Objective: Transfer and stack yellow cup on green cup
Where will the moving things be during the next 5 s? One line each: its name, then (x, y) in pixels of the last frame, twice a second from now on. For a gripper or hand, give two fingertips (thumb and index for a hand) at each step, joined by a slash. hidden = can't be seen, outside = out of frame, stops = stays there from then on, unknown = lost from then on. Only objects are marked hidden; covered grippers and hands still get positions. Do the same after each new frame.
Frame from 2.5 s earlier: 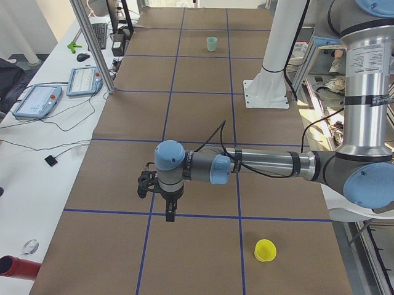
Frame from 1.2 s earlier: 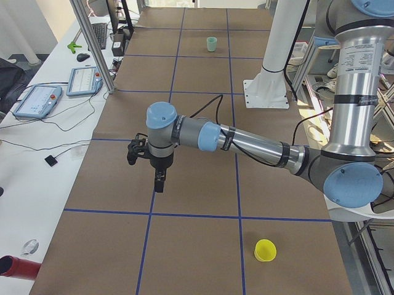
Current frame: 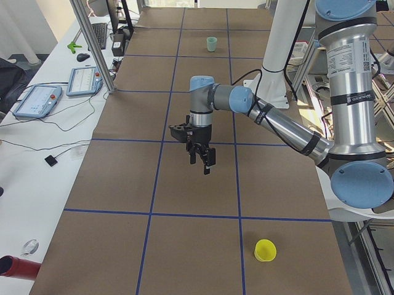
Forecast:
yellow cup: (265, 250) (265, 250) (265, 250) (265, 250) (265, 250) (265, 251) (265, 252) (265, 253) (266, 255) (267, 257) (259, 256)
left gripper: (207, 174)/(193, 163) (221, 182)/(204, 176) (235, 189)/(215, 189) (247, 201)/(225, 204) (256, 222)/(233, 227) (262, 233)/(240, 240) (267, 238)/(245, 248) (272, 243)/(250, 256) (275, 250)/(254, 260) (279, 257)/(258, 265) (272, 260)/(251, 263)

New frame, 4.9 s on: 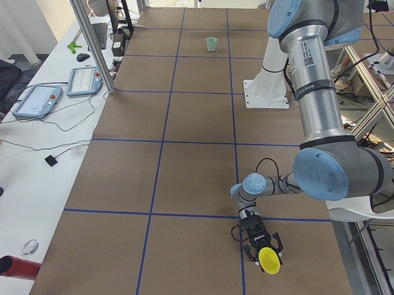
yellow cup: (268, 259) (224, 244) (175, 215) (137, 166) (139, 119) (155, 103) (173, 90) (187, 80) (196, 75) (199, 71) (201, 68)
left gripper: (281, 263)/(260, 268) (235, 249)/(214, 245) (183, 223)/(168, 211) (138, 175)/(136, 160) (134, 128)/(139, 114) (151, 111)/(155, 98) (168, 96)/(173, 84) (182, 86)/(188, 74) (192, 83)/(198, 68) (195, 81)/(200, 64) (197, 78)/(202, 61)
right gripper: outside outside outside outside outside outside outside (185, 46)/(185, 44) (187, 51)/(186, 48) (190, 54)/(189, 51) (193, 57)/(192, 54)

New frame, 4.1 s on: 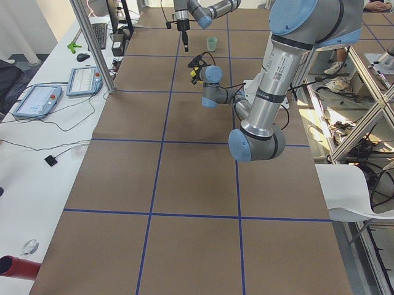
yellow cup: (198, 74) (199, 71) (201, 68) (203, 65) (203, 64) (203, 63) (203, 63) (203, 63) (202, 62) (199, 61) (190, 53)
left gripper: (193, 83)/(199, 67) (196, 80)/(201, 64) (198, 78)/(202, 60) (199, 75)/(203, 57) (199, 74)/(203, 56) (199, 73)/(203, 55) (199, 72)/(203, 55) (199, 72)/(203, 54) (198, 72)/(202, 54) (198, 71)/(200, 52) (193, 73)/(194, 54)
right gripper: (187, 52)/(187, 49) (190, 55)/(190, 51) (193, 57)/(193, 54) (196, 59)/(196, 56) (198, 59)/(197, 56) (199, 58)/(198, 55) (200, 57)/(200, 55) (200, 57)/(200, 55) (200, 56)/(199, 54) (198, 55)/(197, 53) (188, 47)/(188, 45)

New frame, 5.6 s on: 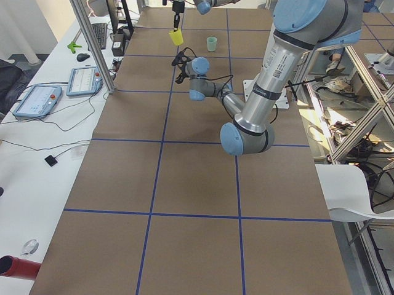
yellow cup: (176, 37) (187, 35) (198, 32) (205, 32) (207, 33) (209, 34) (211, 37) (212, 40) stops
left gripper: (177, 82)/(177, 63) (159, 98)/(161, 82) (141, 114)/(146, 100) (132, 122)/(138, 110) (131, 124)/(137, 112) (130, 125)/(136, 113) (128, 128)/(133, 117) (125, 131)/(131, 120) (118, 176)/(125, 173) (128, 209)/(134, 208) (152, 230)/(156, 227)
right gripper: (175, 31)/(175, 29) (187, 30)/(187, 27) (198, 28)/(198, 26) (204, 28)/(204, 26) (206, 29)/(206, 27) (208, 31)/(208, 28) (208, 32)/(208, 29) (208, 33)/(209, 30) (202, 19)/(204, 17) (199, 11)/(201, 9) (199, 8)/(200, 7)
person's hand: outside outside outside outside outside outside outside outside (14, 36)/(17, 33) (13, 56)/(13, 54) (10, 91)/(5, 92)

